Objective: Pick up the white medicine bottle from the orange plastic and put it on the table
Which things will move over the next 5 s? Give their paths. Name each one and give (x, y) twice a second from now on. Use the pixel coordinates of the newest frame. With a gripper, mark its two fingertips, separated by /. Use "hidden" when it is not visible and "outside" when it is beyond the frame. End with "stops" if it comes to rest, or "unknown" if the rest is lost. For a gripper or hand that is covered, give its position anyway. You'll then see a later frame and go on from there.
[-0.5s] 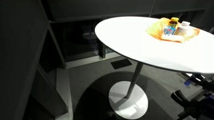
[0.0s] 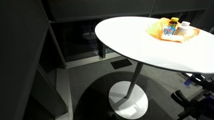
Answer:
white medicine bottle: (182, 30) (182, 30) (182, 30) (182, 30) (182, 30) (182, 30) (182, 30) (182, 29) (180, 25) (179, 20) (177, 21)
black robot gripper: outside outside outside outside outside outside (181, 23)/(189, 21) (180, 23)/(187, 21) (180, 18)/(186, 16) (180, 13)/(185, 10) (179, 13)/(183, 10)

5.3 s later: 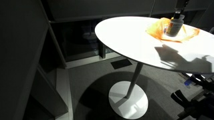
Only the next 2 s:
white medicine bottle: (175, 26) (174, 29) (167, 36) (166, 36) (165, 37)
black robot gripper: (176, 19)/(180, 16) (176, 22)/(179, 18) (169, 29)/(173, 26) (172, 24)/(175, 21) (174, 22)/(177, 18)

